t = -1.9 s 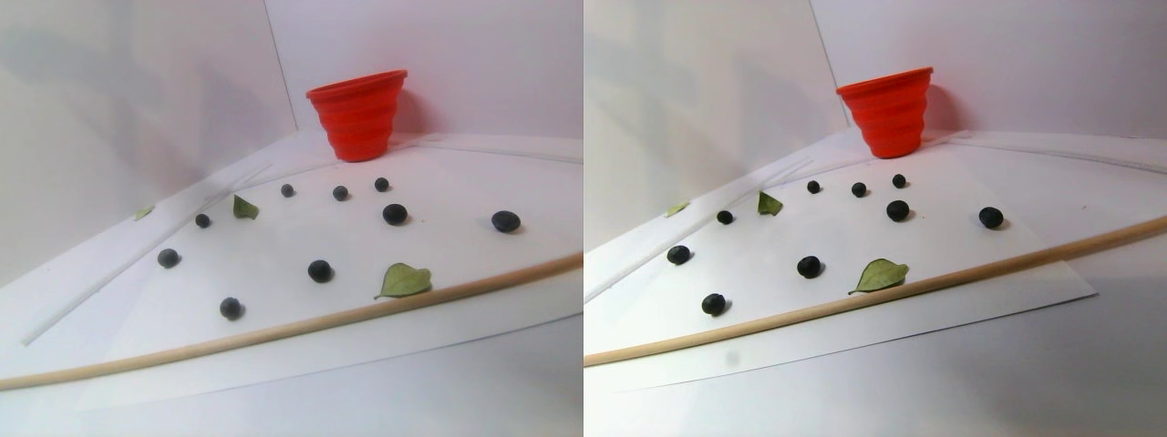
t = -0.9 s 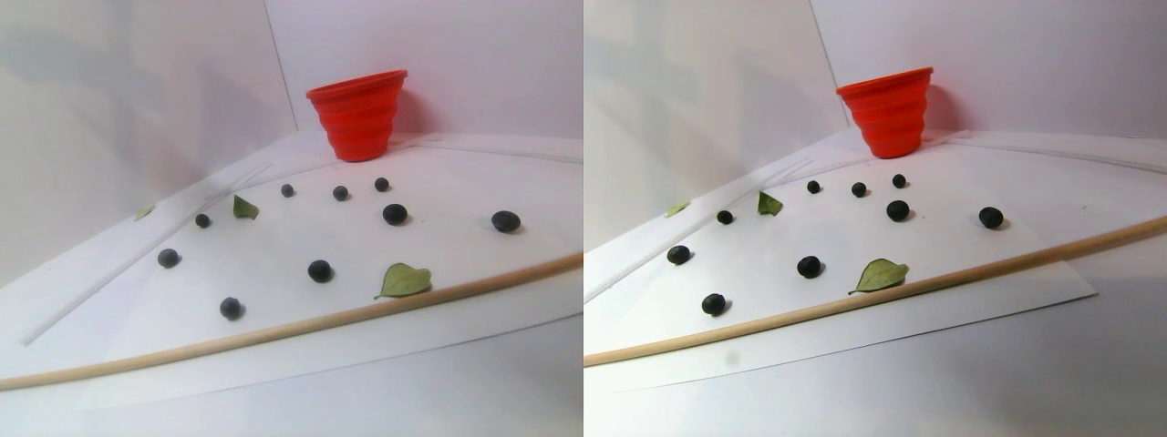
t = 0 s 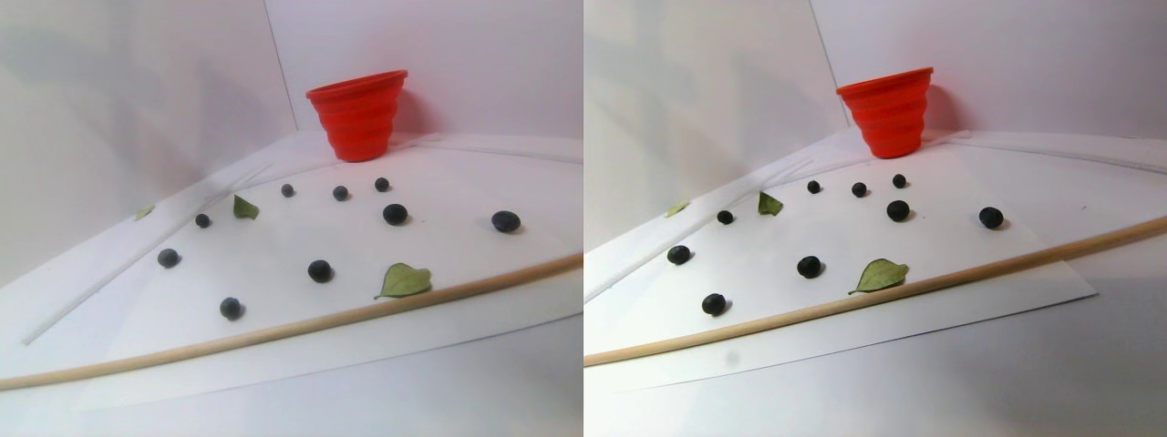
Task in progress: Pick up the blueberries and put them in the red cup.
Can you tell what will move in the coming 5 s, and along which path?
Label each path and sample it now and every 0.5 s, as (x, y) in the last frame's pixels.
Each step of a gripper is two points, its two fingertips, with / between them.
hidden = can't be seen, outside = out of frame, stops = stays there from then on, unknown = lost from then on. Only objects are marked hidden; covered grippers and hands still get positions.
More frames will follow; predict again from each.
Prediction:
black gripper with pink fingertips: outside outside outside outside outside outside outside outside outside (292, 58)/(336, 54) (302, 86)/(345, 81)

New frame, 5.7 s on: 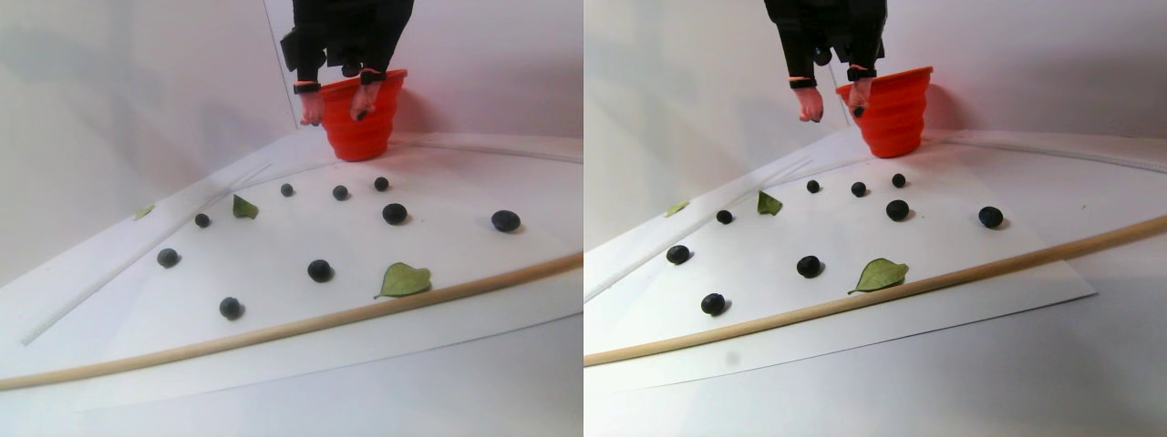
black gripper with pink fingertips: (315, 124)/(357, 118) (316, 143)/(358, 137) (317, 162)/(359, 156) (319, 174)/(360, 169) (321, 181)/(360, 177) (322, 189)/(360, 185) (321, 197)/(356, 191) (323, 200)/(356, 195) stops

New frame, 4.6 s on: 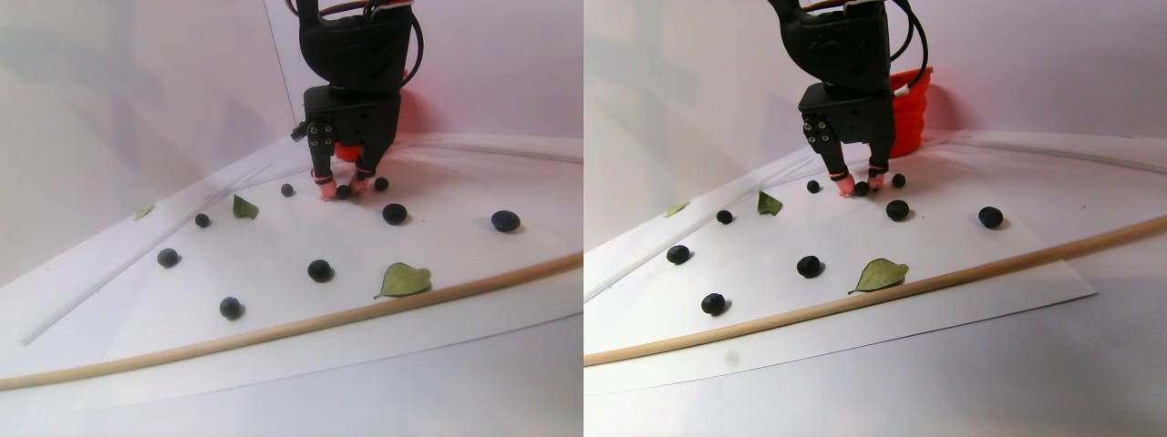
blueberry: (343, 191) (343, 195) (339, 184) (338, 167) (337, 151) (336, 133) (345, 121) (353, 105) (356, 90) (356, 74) (356, 69)
black gripper with pink fingertips: (330, 198)/(356, 193) (332, 202)/(356, 197) (325, 188)/(354, 184) (323, 172)/(352, 167) (321, 156)/(352, 151) (321, 138)/(350, 134) (331, 126)/(360, 121) (339, 111)/(368, 105) (341, 97)/(370, 89) (342, 81)/(369, 72) (342, 68)/(367, 60)

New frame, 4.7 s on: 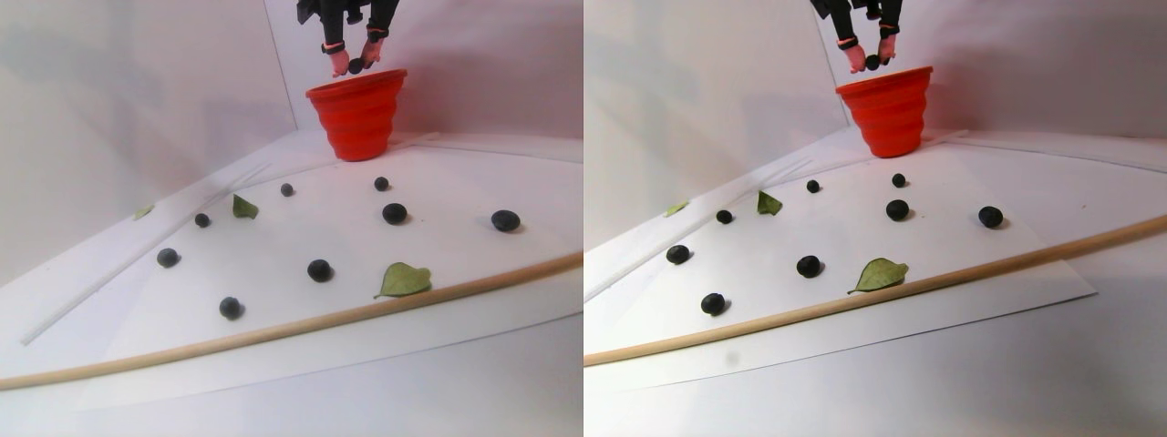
black gripper with pink fingertips: (343, 73)/(368, 64) (341, 66)/(367, 58) (337, 67)/(367, 58) (336, 62)/(365, 53) (330, 64)/(365, 55) (335, 79)/(370, 70) (340, 94)/(375, 86) (346, 108)/(381, 101) (353, 124)/(388, 117) (360, 143)/(396, 135) (365, 159)/(401, 151)

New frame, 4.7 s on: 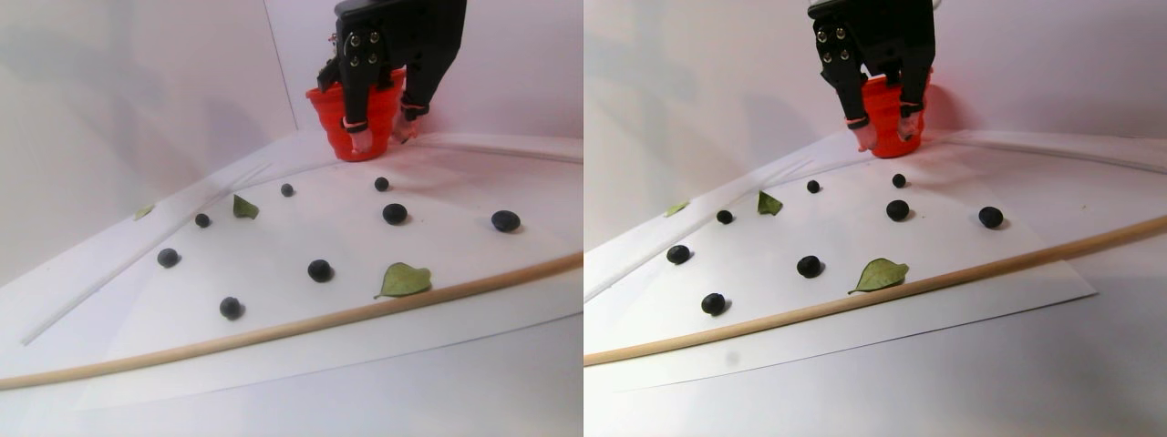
blueberry: (383, 184) (383, 184) (383, 184) (383, 184) (383, 184) (383, 184) (383, 184) (383, 184) (385, 182) (384, 170) (380, 153)
black gripper with pink fingertips: (363, 151)/(399, 142) (366, 165)/(402, 156) (369, 178)/(405, 171) (366, 188)/(402, 180) (363, 192)/(399, 184) (365, 193)/(399, 186) (367, 193)/(397, 186) (369, 193)/(396, 186) (372, 191)/(397, 184) (370, 178)/(397, 170) (365, 160)/(395, 153)

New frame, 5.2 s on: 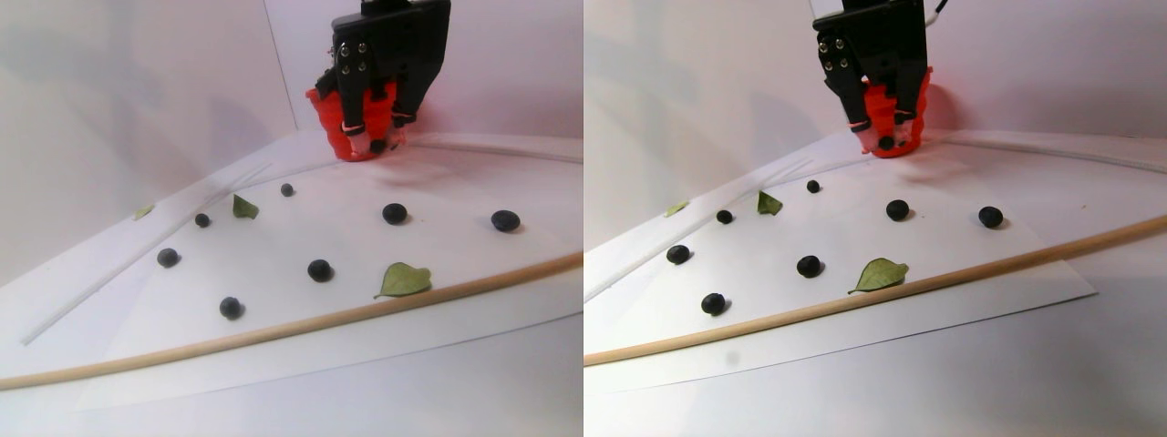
blueberry: (377, 146) (373, 130) (368, 115) (367, 96) (363, 74) (359, 69) hidden hidden hidden hidden hidden
black gripper with pink fingertips: (363, 153)/(394, 146) (357, 137)/(389, 130) (352, 122)/(385, 115) (352, 104)/(381, 96) (350, 81)/(377, 72) (346, 76)/(371, 69) (337, 78)/(364, 71) (322, 81)/(353, 74) (302, 88)/(333, 81) (281, 95)/(312, 89) (262, 102)/(295, 97)

